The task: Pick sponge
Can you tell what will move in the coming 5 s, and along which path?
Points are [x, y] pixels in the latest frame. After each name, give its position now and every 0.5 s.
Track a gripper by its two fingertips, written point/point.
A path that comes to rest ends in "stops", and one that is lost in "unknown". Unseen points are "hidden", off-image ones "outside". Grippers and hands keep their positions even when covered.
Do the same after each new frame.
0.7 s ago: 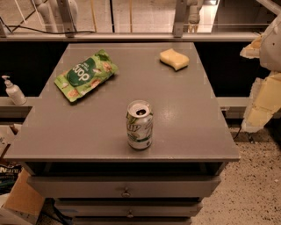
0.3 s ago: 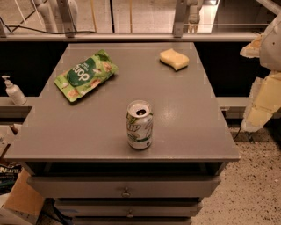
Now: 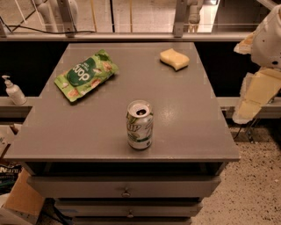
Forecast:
yellow sponge: [174, 60] [174, 60] [174, 60] [174, 60] [174, 60] [174, 60] [174, 60] [174, 60] [174, 60] [174, 56] [173, 48]
robot gripper: [239, 121]/[235, 50] [221, 101]/[227, 41] [208, 89]/[219, 38] [197, 81]/[211, 39] [186, 72]/[203, 39] [177, 70]/[194, 43] [172, 69]/[186, 48] [170, 70]/[181, 53] [171, 69]/[179, 56] [174, 65]/[179, 55] [176, 57]/[180, 47]

